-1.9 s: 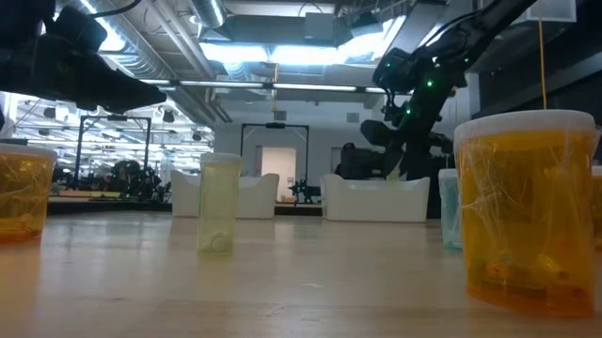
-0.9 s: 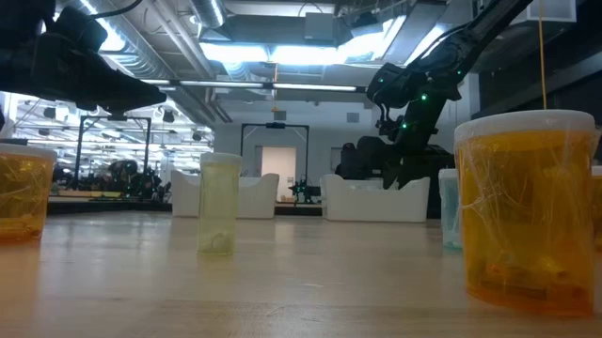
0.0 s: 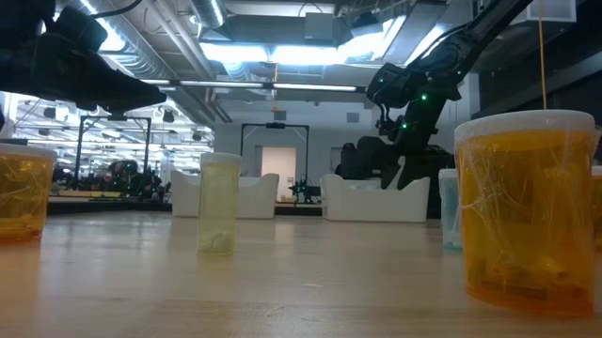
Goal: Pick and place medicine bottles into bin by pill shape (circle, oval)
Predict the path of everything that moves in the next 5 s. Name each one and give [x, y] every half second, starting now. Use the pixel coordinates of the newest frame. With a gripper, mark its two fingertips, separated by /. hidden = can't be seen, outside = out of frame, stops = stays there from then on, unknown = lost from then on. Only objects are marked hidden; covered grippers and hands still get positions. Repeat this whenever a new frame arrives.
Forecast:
robot's right gripper: [382, 190]/[397, 190] [374, 172]/[388, 172] [366, 137]/[381, 145] [372, 115]/[390, 129] [425, 77]/[447, 100] [448, 91]/[472, 111] [455, 137]/[480, 150] [449, 140]/[475, 152] [442, 141]/[473, 154] [446, 159]/[476, 169] [444, 196]/[475, 199]

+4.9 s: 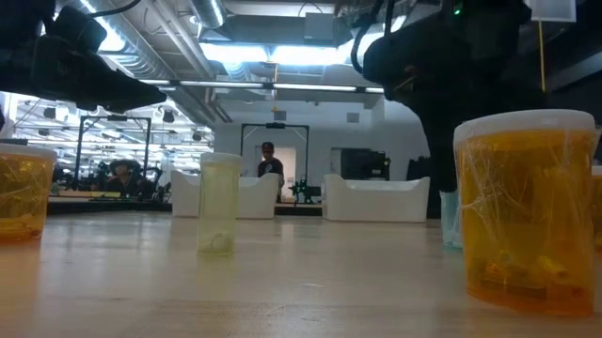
light blue pill bottle: [455, 208] [460, 207] [446, 184] [375, 113] [369, 132] [370, 173] [371, 180] [373, 187] hidden hidden hidden
robot's right gripper: [446, 195]/[478, 198] [455, 196]/[474, 199] [432, 169]/[451, 174] [366, 107]/[378, 109] [361, 127]/[370, 128] [361, 168]/[371, 168] [365, 184]/[375, 185] [363, 184]/[374, 184] [362, 184]/[375, 184] [348, 167]/[361, 169] [314, 134]/[326, 140]

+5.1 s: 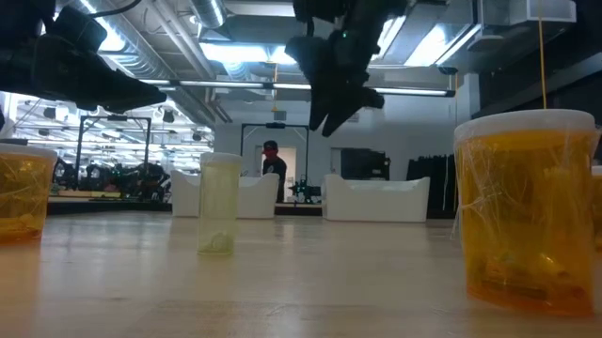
robot's right gripper: [312, 131]/[324, 137] [311, 108]/[322, 118] [333, 66]/[335, 85] [383, 31]/[362, 72] outside/[273, 58] outside/[187, 41] [215, 80]/[224, 107] [226, 144]/[233, 157] [207, 163]/[218, 172] [199, 177]/[211, 184] [199, 176]/[209, 181]

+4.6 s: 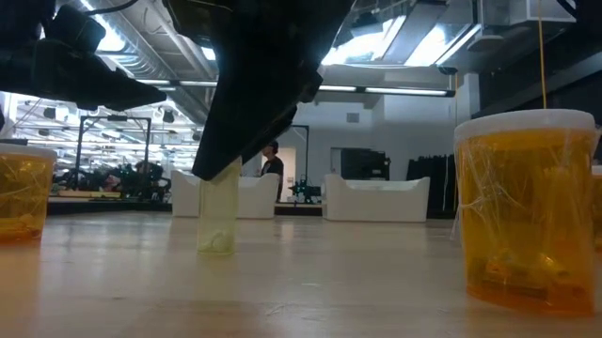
pale yellow pill bottle: [218, 204] [226, 196] [291, 110] [382, 100] [406, 128] [400, 166] [393, 184] [393, 188] [393, 190] [393, 191] [396, 194]
robot's right gripper: [199, 176]/[210, 182] [205, 163]/[215, 170] [272, 78]/[282, 87] [375, 94]/[384, 94] [410, 122]/[421, 125] [391, 161]/[402, 163] [382, 180]/[393, 181] [384, 184]/[394, 185] [384, 186]/[396, 186] [383, 187]/[395, 188] [387, 191]/[400, 192]

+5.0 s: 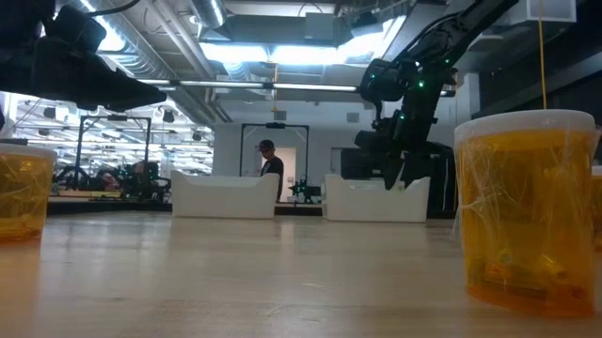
robot's right gripper: [387, 191]/[399, 192] [385, 190]/[397, 191] [384, 190]/[400, 192] [386, 188]/[403, 188] [374, 159]/[392, 162] [381, 132]/[401, 139] [482, 96]/[499, 107] outside outside outside outside

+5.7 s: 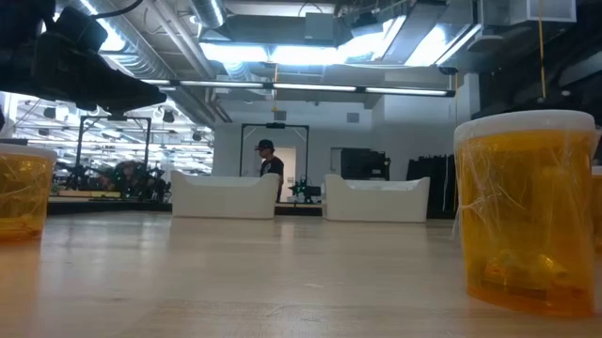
orange pill bottle: [600, 208] hidden hidden [457, 206] [426, 205] [396, 204] [389, 204] stops
robot's right gripper: outside [546, 226]/[558, 235] [534, 214]/[543, 229] [470, 226]/[488, 236] [408, 197]/[416, 207] [420, 196]/[432, 213] [504, 150]/[521, 175] outside outside outside outside

